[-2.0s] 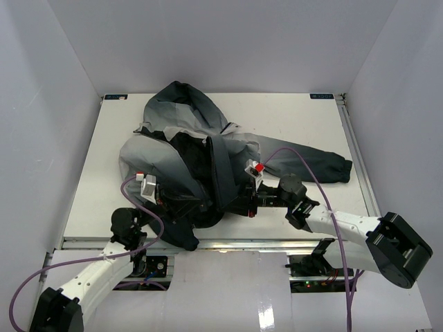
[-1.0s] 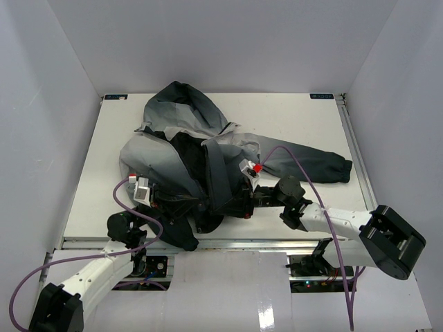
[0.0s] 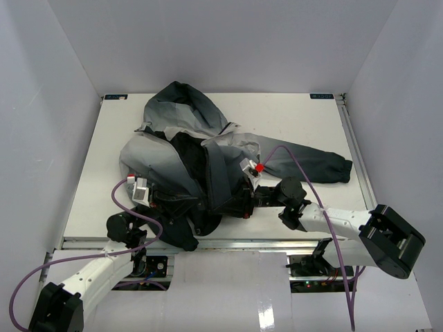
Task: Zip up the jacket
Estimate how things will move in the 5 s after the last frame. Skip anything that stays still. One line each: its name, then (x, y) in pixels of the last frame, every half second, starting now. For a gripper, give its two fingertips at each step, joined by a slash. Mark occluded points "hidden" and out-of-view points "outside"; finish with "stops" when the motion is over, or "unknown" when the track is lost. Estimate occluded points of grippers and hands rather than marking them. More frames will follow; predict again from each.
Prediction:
robot's left gripper: (199, 197)/(199, 197) (198, 197)/(198, 197) (197, 195)/(197, 195) (196, 194)/(196, 194) (196, 193)/(196, 193) (196, 193)/(196, 193) (195, 191)/(195, 191) (192, 190)/(192, 190) (198, 191)/(198, 191) stops

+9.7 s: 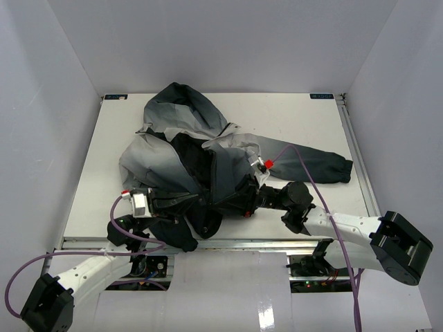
robot's left gripper: (199, 193)/(199, 193) (201, 193)/(201, 193) (204, 197)/(204, 197) (206, 200)/(206, 200) (207, 198)/(208, 204) (207, 197)/(209, 205) (211, 203)/(211, 203) (211, 205)/(211, 205) (214, 205)/(214, 205) stops

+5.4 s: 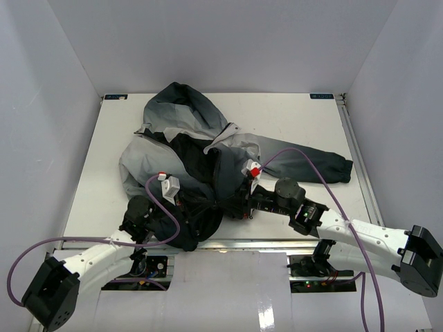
robot's left gripper: (214, 202)/(214, 202) (214, 202)/(214, 202) (214, 202)/(215, 206) (215, 205)/(215, 205) (216, 210)/(216, 210) (217, 213)/(217, 213) (219, 216)/(219, 216) (221, 214)/(221, 214) stops

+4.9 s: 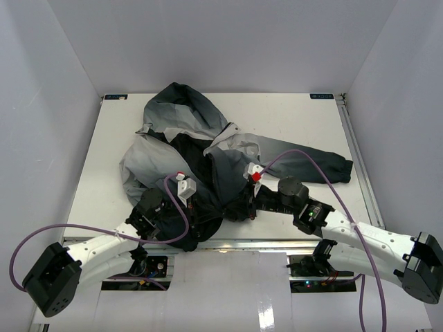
robot's right gripper: (224, 205)/(224, 205) (224, 204)/(225, 200) (235, 208)/(244, 194) (252, 197)/(262, 191) (246, 179)/(257, 173) (235, 207)/(241, 193) (236, 231)/(238, 219) (232, 229)/(235, 219) (231, 228)/(233, 219) (230, 226)/(232, 218) (231, 221)/(233, 214)

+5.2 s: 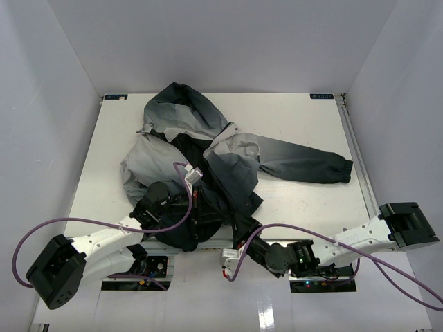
robot's left gripper: (226, 217)/(226, 217) (226, 217)/(226, 217) (226, 217)/(226, 217) (226, 216)/(226, 216) (226, 217)/(226, 217) (226, 217)/(226, 217) (226, 217)/(226, 217) (226, 217)/(226, 217) (226, 213)/(226, 213) (226, 211)/(226, 211) (220, 209)/(220, 209)
robot's right gripper: (231, 219)/(233, 213) (232, 216)/(233, 215) (233, 216)/(233, 214) (233, 215)/(234, 213) (233, 214)/(234, 212) (232, 215)/(233, 213) (231, 216)/(232, 214) (231, 214)/(231, 214) (227, 201)/(227, 201) (223, 189)/(223, 189) (216, 142)/(216, 142)

